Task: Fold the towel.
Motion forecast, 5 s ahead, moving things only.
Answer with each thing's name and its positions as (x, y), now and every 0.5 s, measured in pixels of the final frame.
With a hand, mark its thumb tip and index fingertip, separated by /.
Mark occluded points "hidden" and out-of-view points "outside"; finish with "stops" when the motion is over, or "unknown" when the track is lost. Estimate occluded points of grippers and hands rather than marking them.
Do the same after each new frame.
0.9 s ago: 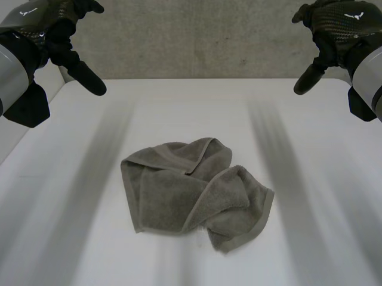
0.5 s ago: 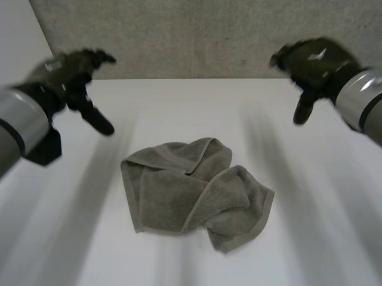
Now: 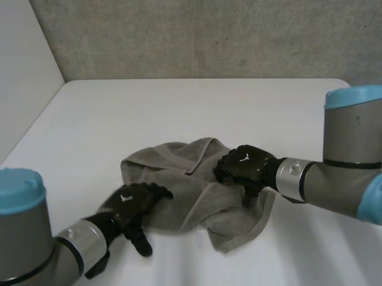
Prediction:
gray towel: (196, 191) (198, 190) (201, 190) (202, 157) (202, 76) (204, 118) (206, 169) (205, 171) (205, 172) (218, 156) (227, 153)
left five-fingered robot hand: (147, 253)/(171, 195) (156, 240)/(175, 189) (164, 227)/(179, 184) (156, 175)/(168, 142) (121, 65)/(133, 46) (120, 122)/(130, 107) (127, 187)/(135, 173) (127, 189)/(135, 176) (130, 193)/(139, 181) (134, 187)/(143, 173) (130, 189)/(138, 170)
right five-fingered robot hand: (247, 204)/(219, 180) (250, 192)/(229, 171) (254, 179)/(239, 163) (263, 141)/(252, 127) (280, 64)/(270, 49) (274, 156)/(246, 122) (258, 204)/(228, 167) (249, 184)/(230, 164) (256, 186)/(245, 178) (319, 134)/(314, 125) (335, 128)/(332, 119)

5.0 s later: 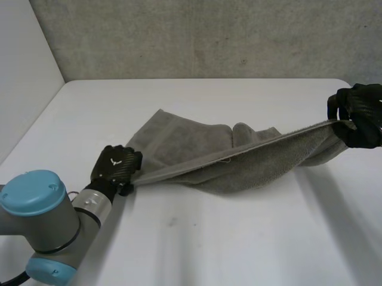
gray towel: (227, 153) (215, 138) (203, 123) (192, 89) (195, 108) (198, 129) (199, 132) (196, 123) (196, 113) (195, 102) (192, 52)
left five-fingered robot hand: (130, 189)/(138, 170) (111, 140)/(118, 123) (91, 91)/(99, 76) (80, 72)/(86, 59) (89, 118)/(94, 106) (87, 144)/(92, 132) (87, 144)/(92, 133) (84, 141)/(89, 128) (83, 108)/(89, 94) (82, 75)/(89, 60) (82, 49)/(89, 32)
right five-fingered robot hand: (335, 128)/(332, 119) (328, 98)/(322, 87) (321, 67)/(311, 56) (305, 72)/(295, 59) (288, 137)/(278, 125) (298, 169)/(293, 156) (294, 171)/(289, 160) (308, 144)/(304, 135) (311, 104)/(306, 93) (315, 64)/(307, 51) (318, 32)/(309, 17)

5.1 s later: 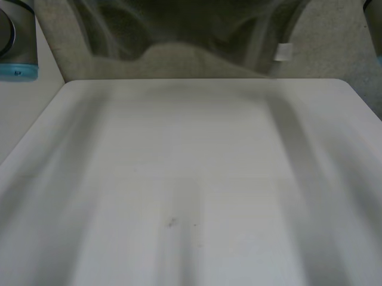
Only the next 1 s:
gray towel: (188, 9) (193, 132) (199, 151)
left five-fingered robot hand: outside (103, 152)/(108, 142) (57, 164)/(65, 149)
right five-fingered robot hand: outside (276, 163)/(264, 151) (347, 160)/(333, 152)

